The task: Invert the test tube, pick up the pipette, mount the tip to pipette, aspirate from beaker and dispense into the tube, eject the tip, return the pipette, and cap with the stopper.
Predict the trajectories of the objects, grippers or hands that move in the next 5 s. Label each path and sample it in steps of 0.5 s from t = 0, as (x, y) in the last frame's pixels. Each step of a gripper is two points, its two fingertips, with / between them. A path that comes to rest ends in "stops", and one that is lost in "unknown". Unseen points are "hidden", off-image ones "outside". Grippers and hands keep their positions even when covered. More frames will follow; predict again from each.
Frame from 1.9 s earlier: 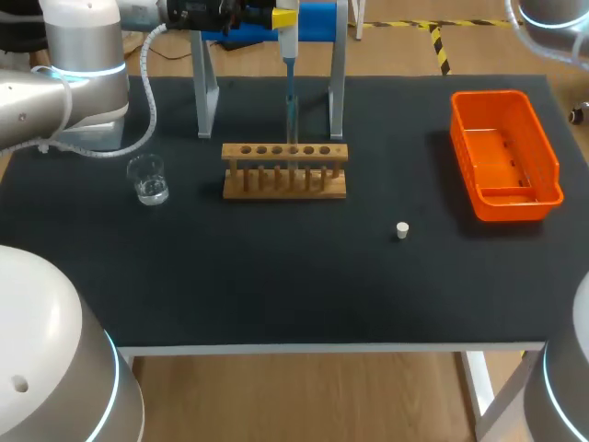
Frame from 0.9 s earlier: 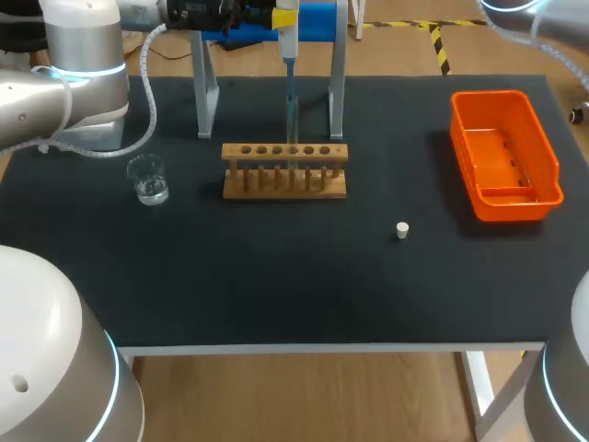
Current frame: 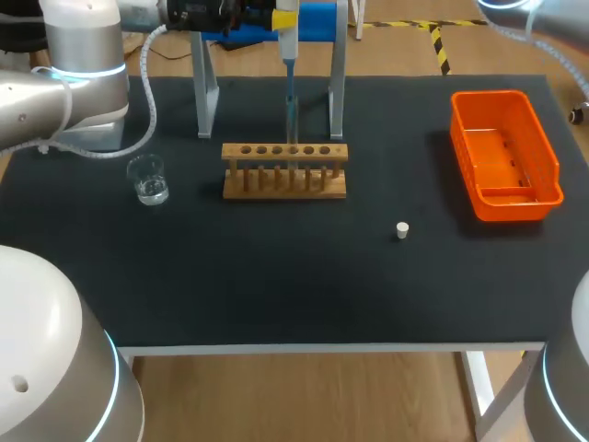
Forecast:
robot's right gripper: outside outside outside outside outside outside outside (345, 15)/outside (350, 78)/(344, 45) (330, 122)/(322, 93) (312, 133)/(303, 105)

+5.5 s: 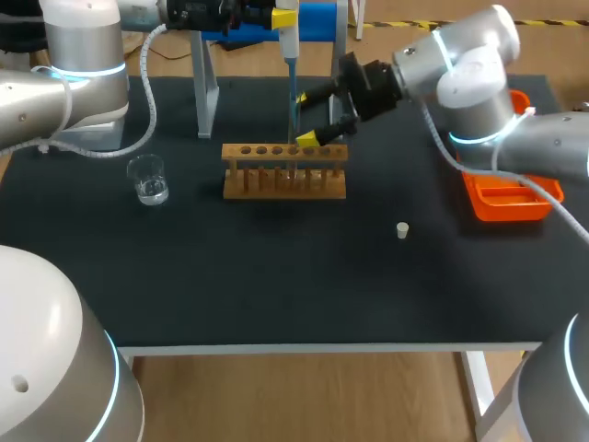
white and blue pipette: (290, 33) (290, 33) (290, 33) (290, 33) (290, 33) (290, 32) (290, 29) (290, 24) (290, 22) (290, 18) (292, 13)
robot's left gripper: (299, 6)/(297, 13) (299, 6)/(297, 13) (299, 6)/(297, 13) (299, 6)/(297, 13) (300, 7)/(298, 14) (301, 5)/(299, 13) (301, 1)/(299, 9) outside/(300, 3) outside/(300, 1) outside outside
robot's right gripper: (294, 142)/(288, 113) (281, 146)/(277, 117) stops

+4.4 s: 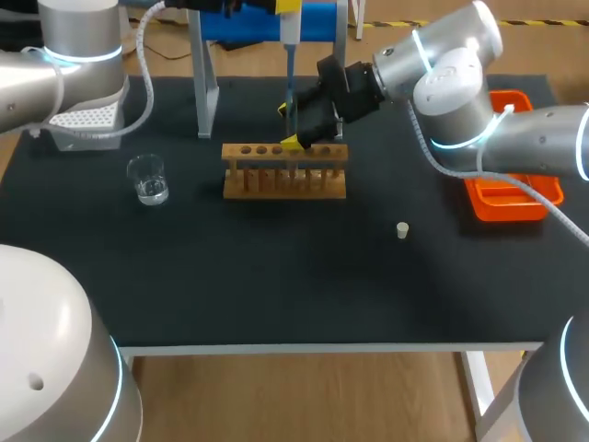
white and blue pipette: (290, 19) (292, 14) (294, 9) (294, 5) (291, 2) (279, 2) (246, 27) (253, 94) (274, 118) stops
robot's left gripper: outside outside outside outside outside outside outside (267, 67)/(267, 79) (286, 91)/(287, 102) stops

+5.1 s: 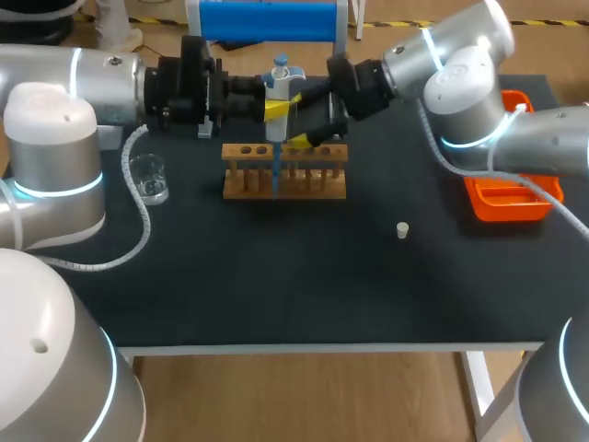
robot's right gripper: (289, 144)/(285, 113) (336, 142)/(330, 107) (363, 147)/(350, 108) (338, 138)/(325, 100) (311, 140)/(301, 106) (288, 145)/(283, 109) (273, 139)/(273, 103) (260, 136)/(261, 100) (258, 126)/(259, 109) (259, 127)/(260, 111) (258, 125)/(259, 115)

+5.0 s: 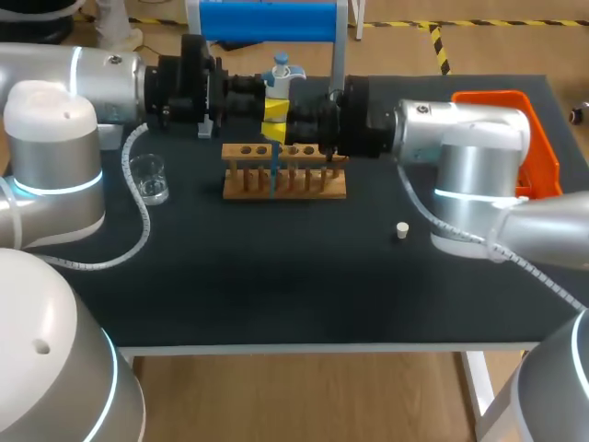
white and blue pipette: (276, 119) (285, 110) (347, 90) (413, 74) (467, 72) (495, 77) (522, 83) (528, 86) stops
robot's left gripper: (289, 91)/(289, 102) (288, 79)/(291, 115) stops
robot's right gripper: (258, 125)/(259, 115) (269, 120)/(269, 110) (325, 97)/(323, 87) (402, 82)/(399, 73) (465, 81)/(461, 73) (497, 84)/(493, 76) (514, 89)/(508, 81) (515, 94)/(509, 86) (518, 97)/(511, 88) stops

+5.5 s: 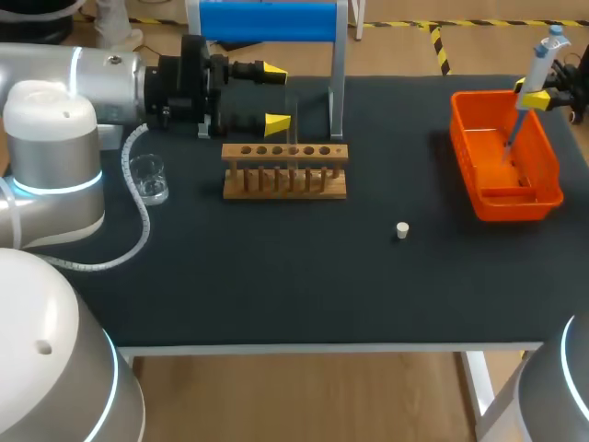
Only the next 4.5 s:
robot's left gripper: (288, 78)/(290, 117) (356, 34)/(364, 63) (443, 6)/(453, 31) (469, 14)/(474, 25) (480, 21)/(480, 21) (517, 23)/(517, 23) (542, 29)/(542, 29) (549, 35)/(549, 35) (552, 39)/(552, 39) (551, 42)/(551, 42)

